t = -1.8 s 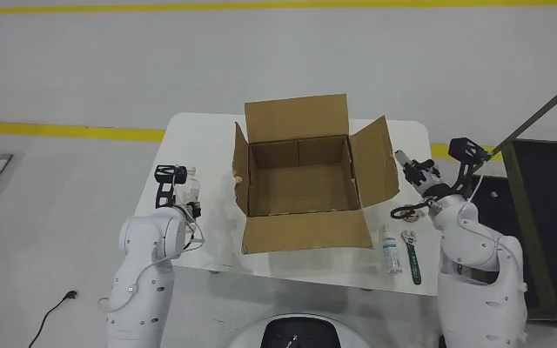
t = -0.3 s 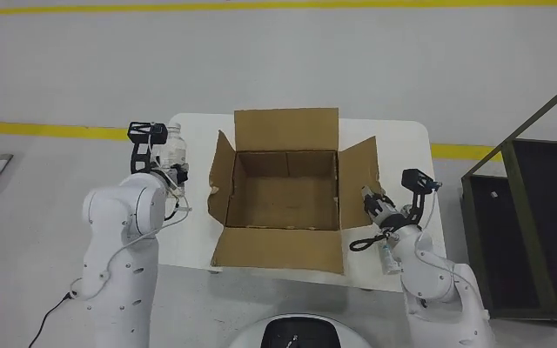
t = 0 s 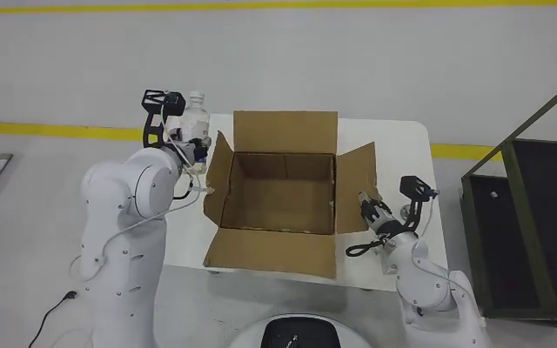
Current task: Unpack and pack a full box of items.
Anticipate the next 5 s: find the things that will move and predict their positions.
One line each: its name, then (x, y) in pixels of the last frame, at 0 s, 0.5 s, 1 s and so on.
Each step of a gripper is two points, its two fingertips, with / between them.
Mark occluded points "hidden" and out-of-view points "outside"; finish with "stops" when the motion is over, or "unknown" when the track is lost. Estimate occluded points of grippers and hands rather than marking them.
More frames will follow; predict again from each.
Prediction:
clear plastic water bottle: (194, 132) (203, 130) (247, 146) (269, 176) (275, 193) (274, 200) (264, 202) (263, 203) (263, 204) (270, 207) (279, 208)
left gripper: (181, 139)/(209, 142) (189, 134)/(216, 140) (234, 146)/(259, 154) (258, 177)/(280, 185) (264, 193)/(285, 198) (263, 199)/(284, 203) (254, 201)/(275, 205) (253, 202)/(274, 206) (252, 202)/(274, 207) (256, 203)/(281, 208) (259, 196)/(285, 202)
right gripper: (359, 195)/(364, 192) (368, 176)/(373, 173) (407, 142)/(413, 139) (420, 133)/(426, 130) (428, 133)/(433, 131) (429, 140)/(435, 137) (397, 161)/(402, 157) (364, 170)/(368, 167) (356, 188)/(361, 185) (361, 192)/(366, 188) (369, 183)/(374, 179)

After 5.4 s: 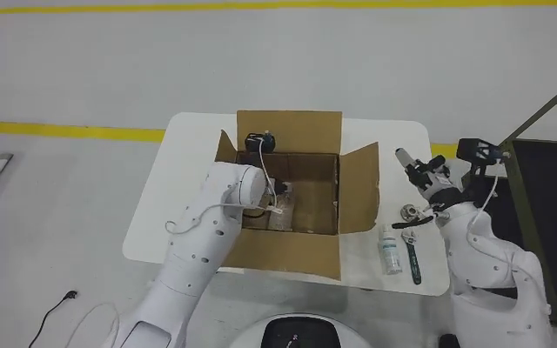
small white spray bottle: (390, 251) (390, 251) (390, 251) (390, 251) (389, 250) (390, 247) (400, 221) (412, 162) (381, 157) (344, 173) (306, 196)
left gripper: (265, 181)/(287, 188) (268, 171)/(285, 176) (268, 171)/(285, 176) (268, 171)/(285, 176) (268, 171)/(285, 176) (268, 171)/(285, 176) (259, 163)/(277, 168) (224, 131)/(245, 136) (224, 131)/(241, 133) (216, 130)/(228, 128) (205, 127)/(212, 124)
right gripper: (397, 152)/(402, 149) (409, 212)/(415, 210) (403, 237)/(418, 234) (393, 243)/(409, 238) (385, 249)/(403, 246) (381, 252)/(399, 249) (391, 230)/(410, 226) (398, 173)/(424, 167) (369, 168)/(393, 160) (334, 183)/(355, 176) (297, 202)/(314, 197)

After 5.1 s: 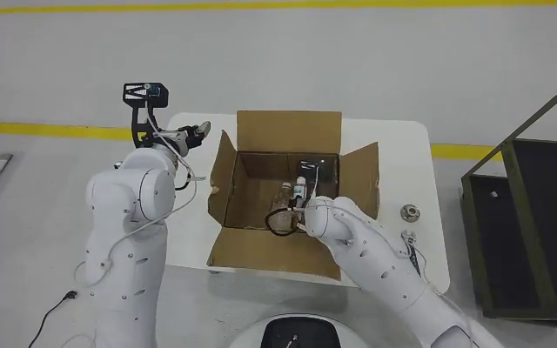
clear plastic water bottle: (282, 208) (277, 207) (272, 207) (265, 207) (260, 206) stops
small white spray bottle: (298, 200) (294, 205) (290, 210) (286, 210) (283, 210) stops
right gripper: (290, 206)/(306, 202) (286, 210)/(302, 206) (282, 214)/(298, 211) (274, 200)/(291, 196) (277, 177)/(294, 174) (364, 158)/(380, 154) (413, 216)/(430, 210) (407, 244)/(425, 239) (407, 249)/(426, 244) (405, 252)/(424, 249) (405, 257)/(422, 253)

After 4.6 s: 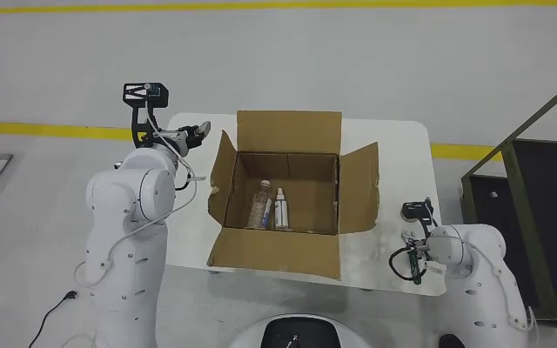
green-handled adjustable wrench: (413, 257) (413, 257) (413, 257) (413, 257) (416, 235) (421, 200) (426, 164) (352, 158) (308, 182) (298, 207) (292, 211)
right gripper: (405, 253)/(423, 250) (405, 258)/(422, 254) (406, 258)/(420, 256) (410, 258)/(418, 256) (413, 239)/(419, 236) (416, 205)/(424, 202) (419, 172)/(428, 168) (347, 164)/(355, 160) (304, 187)/(311, 184) (295, 210)/(302, 207) (285, 213)/(298, 209)

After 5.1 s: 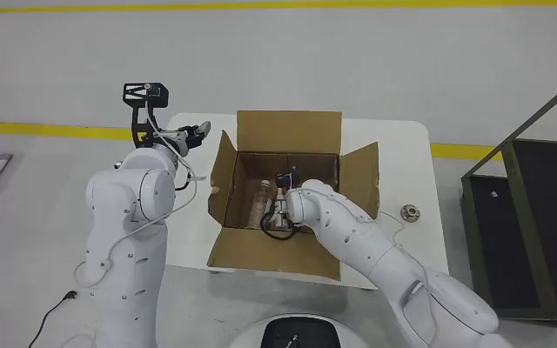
small white spray bottle: (281, 211) (268, 210) (279, 212) stops
right gripper: (283, 214)/(297, 210) (265, 197)/(282, 191) (345, 139)/(367, 138) (398, 174)/(415, 170) (419, 210)/(433, 204) (401, 214)/(418, 206) (402, 214)/(417, 207) (402, 214)/(416, 209) (408, 213)/(420, 209) stops

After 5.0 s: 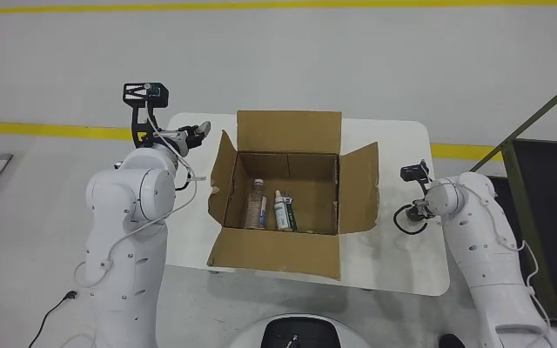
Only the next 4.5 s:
round metal flange: (415, 213) (415, 182) (382, 128) (304, 164) (298, 205) (300, 206) (303, 206) (305, 206) stops
left gripper: (203, 127)/(209, 123) (203, 127)/(209, 123) (203, 127)/(209, 123) (203, 127)/(209, 123) (203, 127)/(209, 123) (203, 127)/(209, 123) (203, 128)/(209, 123) (203, 128)/(210, 124) (198, 133)/(206, 130) (177, 155)/(185, 157)
right gripper: (410, 214)/(420, 210) (411, 184)/(420, 178) (379, 130)/(389, 122) (299, 166)/(307, 159) (293, 208)/(302, 202) (294, 210)/(305, 202) (346, 198)/(358, 189) (398, 187)/(410, 177) (432, 181)/(444, 170) (396, 197)/(406, 186)

